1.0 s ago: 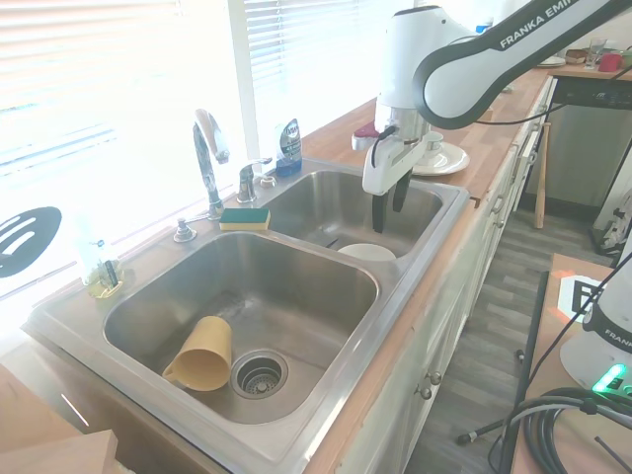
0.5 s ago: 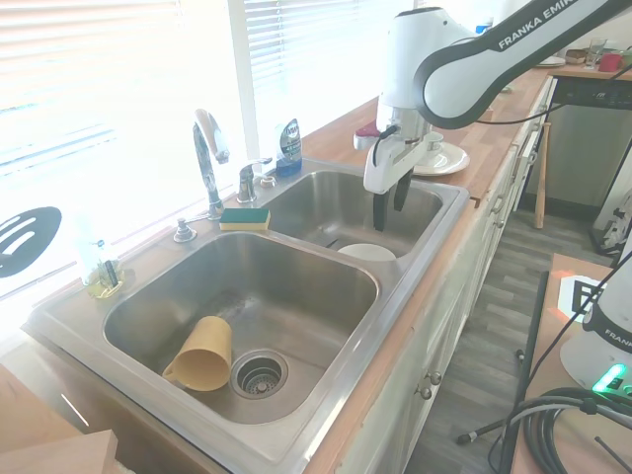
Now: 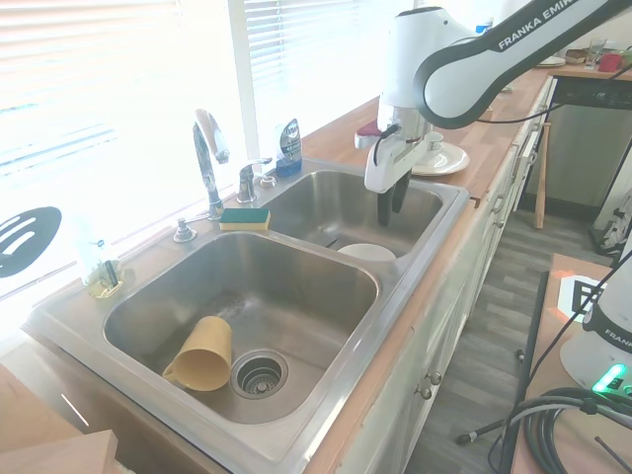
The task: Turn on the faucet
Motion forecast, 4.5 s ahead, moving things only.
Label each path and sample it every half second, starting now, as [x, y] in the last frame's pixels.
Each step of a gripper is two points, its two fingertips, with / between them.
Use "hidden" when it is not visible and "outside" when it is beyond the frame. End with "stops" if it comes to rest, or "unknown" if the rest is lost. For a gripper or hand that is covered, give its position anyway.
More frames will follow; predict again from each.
gripper: [398, 210]/[385, 226] [394, 213]/[388, 220] [358, 204]/[358, 205] [306, 193]/[306, 193] [270, 176]/[270, 176] [256, 163]/[256, 163] [250, 148]/[250, 148] [262, 165]/[262, 165] [303, 197]/[303, 197] [363, 211]/[363, 211]

